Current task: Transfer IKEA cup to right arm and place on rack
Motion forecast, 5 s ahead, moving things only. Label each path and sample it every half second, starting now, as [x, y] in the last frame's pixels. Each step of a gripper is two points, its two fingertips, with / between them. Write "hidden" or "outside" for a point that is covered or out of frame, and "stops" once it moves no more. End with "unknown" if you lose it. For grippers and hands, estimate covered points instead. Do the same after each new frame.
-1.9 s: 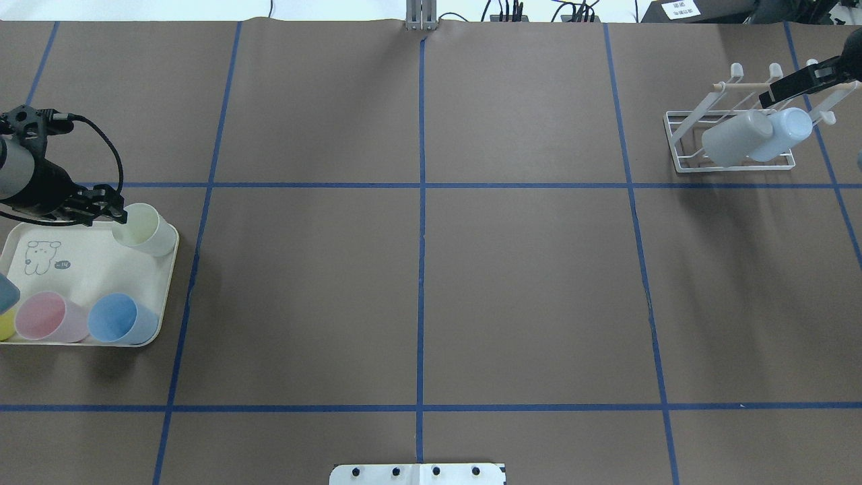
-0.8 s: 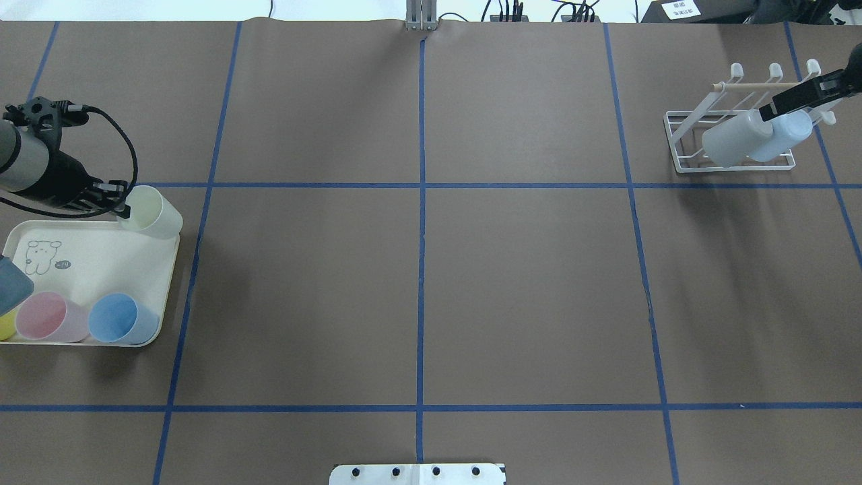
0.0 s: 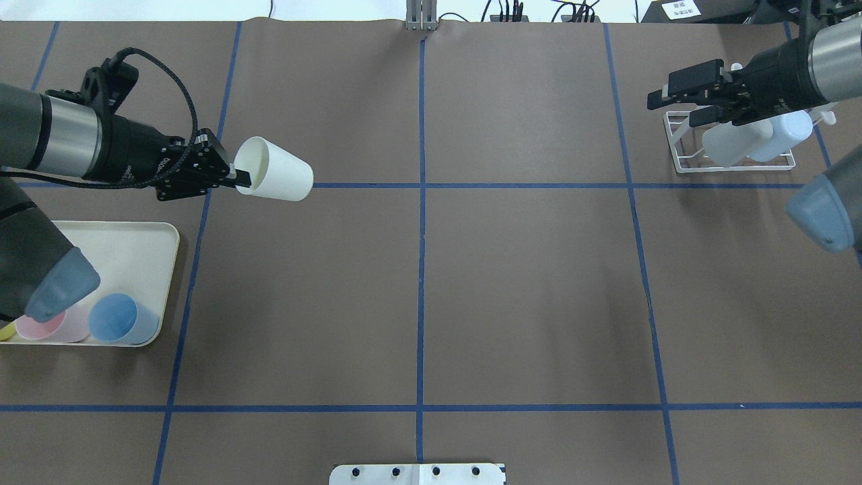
white cup: [273, 170] [369, 194] [400, 228] [399, 251] [398, 245] [414, 229] [419, 228] [425, 231] [429, 232] [429, 231] [453, 208]
robot's left gripper: [247, 181]/[248, 180] [344, 210]/[345, 209] [380, 255]/[380, 254] [386, 274]/[386, 273] [381, 261]/[380, 259] [397, 253]/[397, 252] [405, 251]/[405, 250] [410, 256]/[409, 255] [412, 257]/[412, 256] [413, 262]/[409, 248] [360, 247]/[344, 194]
robot's right gripper: [648, 104]/[687, 119] [603, 115]/[626, 144] [573, 129]/[573, 170] [526, 164]/[512, 209] [498, 178]/[486, 222] [469, 190]/[460, 234] [459, 195]/[452, 239] [456, 198]/[449, 242] [451, 203]/[446, 244] [446, 209]/[443, 239] [474, 183]/[471, 212]

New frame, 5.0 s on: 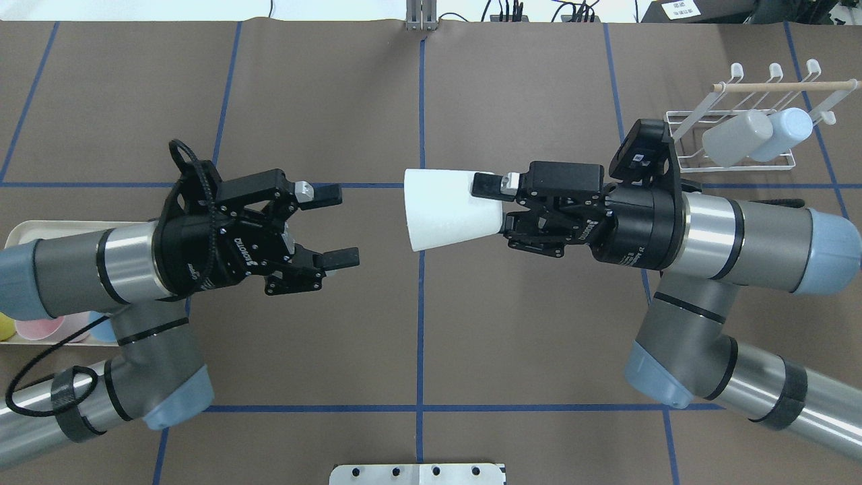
white cup: [453, 209] [549, 157] [667, 118] [739, 94] [842, 115] [859, 119] [858, 119] [848, 113] [842, 114] [839, 119] [831, 124]
robot's left gripper: [360, 247]/[345, 195] [247, 158]/[248, 104] [131, 106]/[150, 67] [47, 94]/[78, 72] outside/[22, 80] outside outside stops
robot's right gripper: [474, 183]/[470, 212] [558, 141]/[565, 159] [668, 103]/[685, 113] [803, 80]/[830, 78] outside outside outside [856, 102]/outside [846, 107]/outside [836, 115]/outside [822, 118]/[850, 105]

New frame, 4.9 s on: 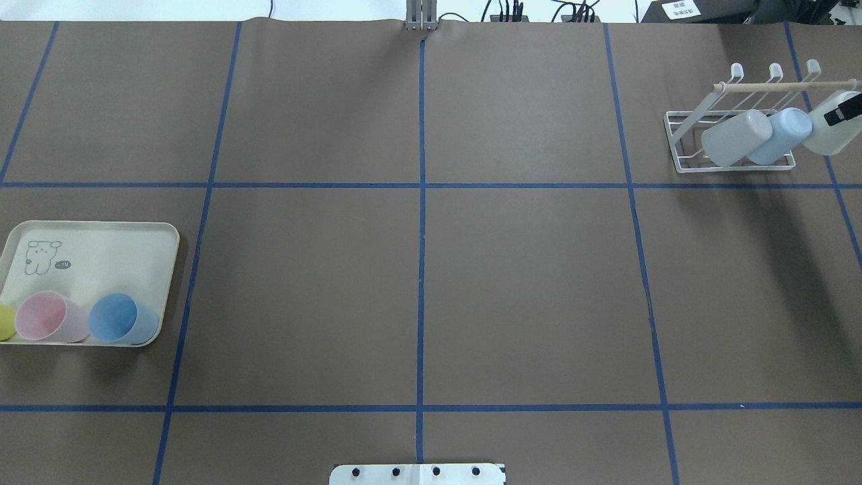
white cup: [835, 121] [821, 131] stops
yellow cup: [4, 322] [4, 322] [4, 322] [4, 322] [4, 322] [4, 322] [4, 322] [3, 304] [19, 241] [66, 143] [227, 127]
robot's left gripper: outside outside outside outside outside outside outside outside outside [38, 155]/[39, 154] [203, 123]/[204, 122]
robot's right gripper: [827, 119]/[855, 107] [810, 117]/[849, 99] [806, 115]/[845, 96] [808, 106]/[849, 88] [817, 114]/[860, 101] [819, 127]/[860, 114] [817, 133]/[857, 121] [812, 132]/[852, 120] [807, 130]/[846, 117] [789, 127]/[827, 124] [760, 123]/[793, 129]

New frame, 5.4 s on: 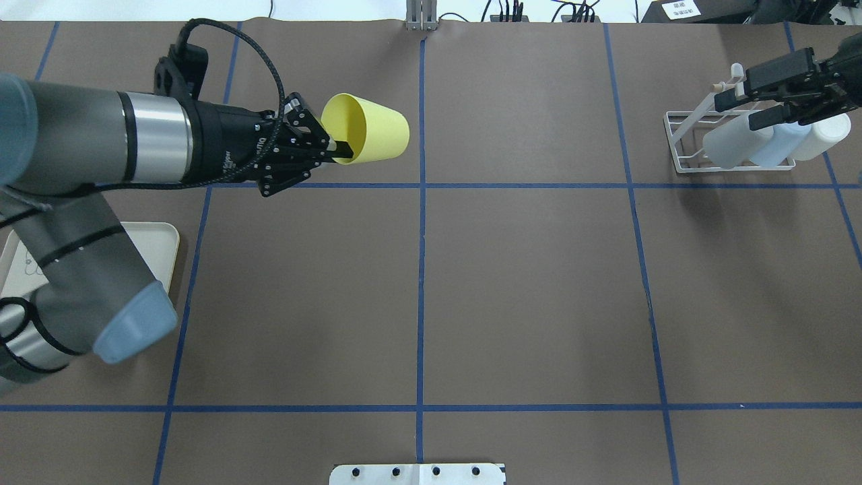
yellow cup: [365, 129] [400, 149] [432, 167] [444, 176] [458, 187] [460, 200] [462, 208] stops
robot's left gripper: [345, 151]/[346, 150] [414, 190]/[414, 188] [422, 192]/[423, 190] [435, 194]/[435, 191] [446, 216]/[445, 213] [448, 232]/[447, 230] [452, 238]/[452, 235] [456, 240]/[456, 238] [456, 240]/[456, 238] [455, 242]/[454, 235] [447, 256]/[438, 199]
robot's right gripper: [715, 106]/[746, 123] [649, 116]/[676, 138] [574, 135]/[591, 163] [521, 153]/[525, 191] [495, 142]/[495, 190] [492, 140]/[487, 192] [488, 149]/[480, 202] [480, 156]/[472, 208] [476, 155]/[469, 207] [467, 165]/[463, 201] [467, 165]/[463, 201]

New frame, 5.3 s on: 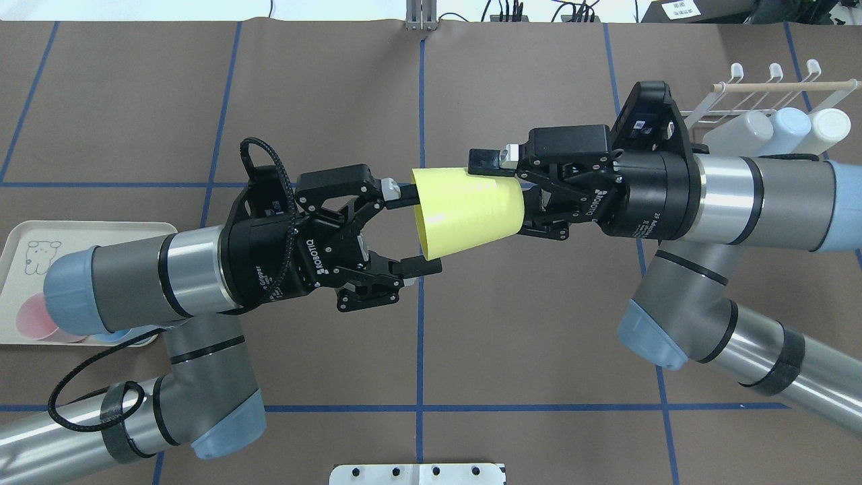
yellow cup: [467, 210] [509, 150] [552, 90] [611, 52] [688, 36] [765, 19] [774, 32] [766, 39] [752, 53] [744, 63] [737, 70]
robot's left gripper: [419, 247]/[405, 175] [325, 165]/[313, 99] [247, 130]/[247, 73] [171, 114]/[190, 76] [135, 112]/[160, 79] [107, 118]/[139, 92] [84, 119]/[123, 102] [72, 126]/[112, 109] [71, 126]/[112, 110] [68, 127]/[109, 111] [22, 133]/[66, 122]
robot's right gripper: [471, 160]/[467, 196] [501, 82]/[503, 118] [558, 28]/[572, 55] [625, 6]/[649, 21] outside outside [758, 11]/[792, 11] [748, 14]/[782, 14] [737, 36]/[770, 36] [726, 50]/[758, 49] [720, 48]/[760, 47]

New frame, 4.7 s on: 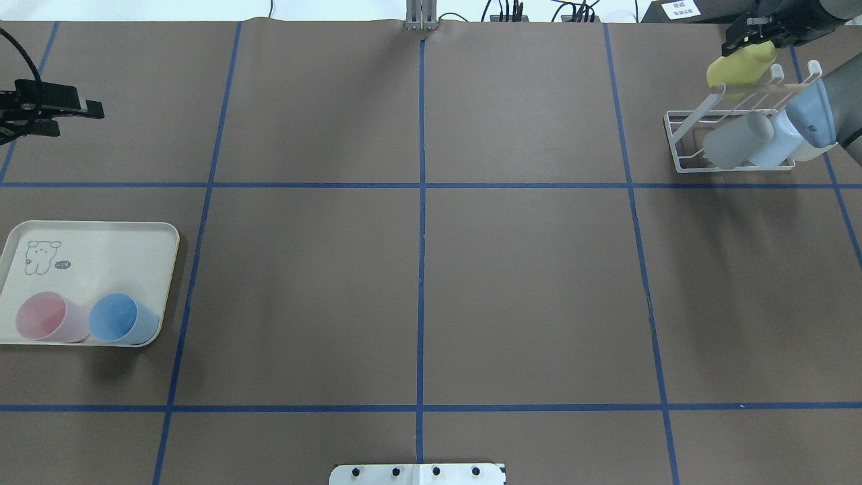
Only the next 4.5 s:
yellow cup: [741, 67] [734, 71] [726, 75] stops
pink cup: [51, 318] [51, 318] [51, 318] [51, 318] [51, 318] [51, 318] [41, 310] [24, 274] [129, 211] [252, 150]
robot's left gripper: [57, 127]/[98, 112] outside/[39, 140] outside outside/[11, 267] outside/[36, 300] [7, 315]/[40, 316] [25, 319]/[26, 319] outside [86, 185]/[87, 185] [249, 175]/[249, 174]
robot's right gripper: [723, 50]/[756, 49] [717, 46]/[765, 45] [736, 53]/[781, 56] [771, 101]/[817, 108] [785, 118]/[832, 125] [785, 120]/[832, 127] [784, 120]/[831, 127] [765, 118]/[810, 124] [707, 124]/[742, 140] [661, 127]/[684, 153]

